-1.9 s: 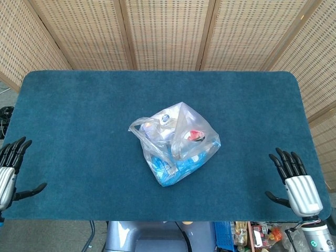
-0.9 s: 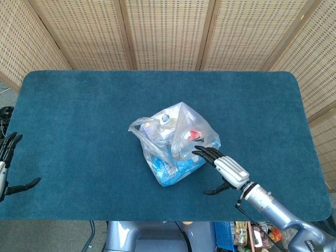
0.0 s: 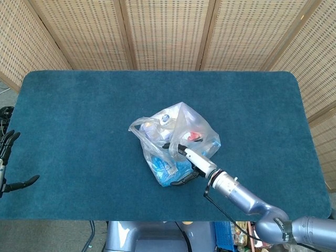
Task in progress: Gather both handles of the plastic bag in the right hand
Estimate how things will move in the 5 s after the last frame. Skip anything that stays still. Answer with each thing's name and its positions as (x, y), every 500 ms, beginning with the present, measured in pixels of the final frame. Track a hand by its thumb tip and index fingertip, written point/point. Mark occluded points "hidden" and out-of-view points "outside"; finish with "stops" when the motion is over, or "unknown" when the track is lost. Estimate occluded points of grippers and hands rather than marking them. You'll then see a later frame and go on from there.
left robot hand: (39, 176)/(20, 133) (39, 174)/(19, 132) (41, 174)/(22, 132) (42, 174)/(24, 132) (50, 166)/(36, 124) (71, 155)/(68, 120) (104, 146)/(113, 126) (123, 144)/(132, 131) (133, 138)/(140, 129) stops
right robot hand: (171, 184)/(163, 147) (159, 162)/(154, 147) (157, 144)/(153, 142) (156, 130)/(147, 133) (157, 134)/(150, 138) (160, 136)/(155, 142) (166, 132)/(161, 139) (170, 129)/(164, 136) (171, 130)/(164, 137) stops

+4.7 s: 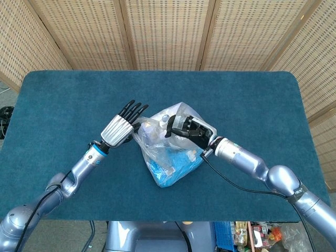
left robot hand: (134, 136)/(139, 129) (135, 136)/(136, 130) (135, 137)/(137, 132) (137, 134)/(138, 131) (135, 133)/(135, 129) (140, 130)/(140, 110) (144, 127)/(147, 98) (154, 120)/(163, 98) (163, 116)/(169, 108) (165, 116)/(172, 99) (168, 116)/(181, 97)
right robot hand: (172, 130)/(166, 137) (172, 131)/(166, 138) (173, 131)/(168, 138) (172, 135)/(166, 141) (171, 136)/(166, 142) (172, 136)/(167, 142) (172, 136)/(167, 142) (172, 136)/(167, 141) (173, 135)/(168, 141) (172, 136)/(166, 142) (166, 136)/(163, 145)

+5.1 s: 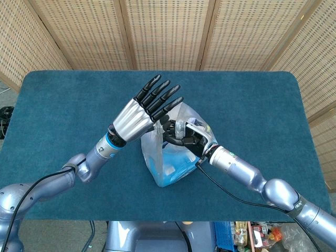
left robot hand: (169, 117)/(183, 98) (167, 114)/(183, 94) (173, 114)/(189, 94) (173, 112)/(189, 92) (170, 112)/(186, 91) (170, 112)/(186, 91) (170, 111)/(185, 90) (167, 109)/(183, 88) (168, 109)/(183, 87) (166, 110)/(181, 87) (163, 111)/(177, 87)
right robot hand: (164, 136)/(163, 146) (160, 139)/(159, 145) (150, 143)/(156, 138) (145, 143)/(152, 137) (144, 140)/(152, 134) (144, 137)/(151, 132) (147, 135)/(148, 130) (149, 135)/(147, 128) (150, 139)/(144, 136) (153, 138)/(146, 144) (159, 134)/(156, 146)

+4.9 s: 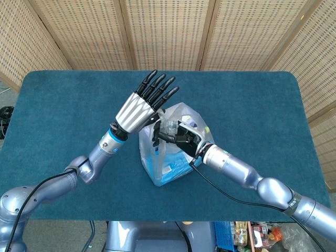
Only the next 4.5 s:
translucent plastic bag of groceries: (174, 143) (173, 142) (172, 142) (172, 142) (172, 142) (170, 143) (169, 146) (169, 147) (165, 143) (155, 139)
left robot hand: (164, 111)/(178, 88) (157, 114)/(170, 86) (150, 118)/(161, 85) (142, 126)/(147, 83) (127, 119)/(125, 72) (86, 119)/(81, 77) (53, 137)/(39, 97) (31, 149)/(8, 110) (31, 152)/(7, 112) (34, 154)/(12, 113)
right robot hand: (158, 134)/(154, 146) (161, 131)/(162, 147) (163, 129)/(167, 146) (162, 127)/(166, 144) (160, 125)/(165, 142) (145, 131)/(156, 144) (145, 129)/(157, 143) (144, 126)/(157, 138) (141, 117)/(152, 124) (131, 107)/(145, 114)

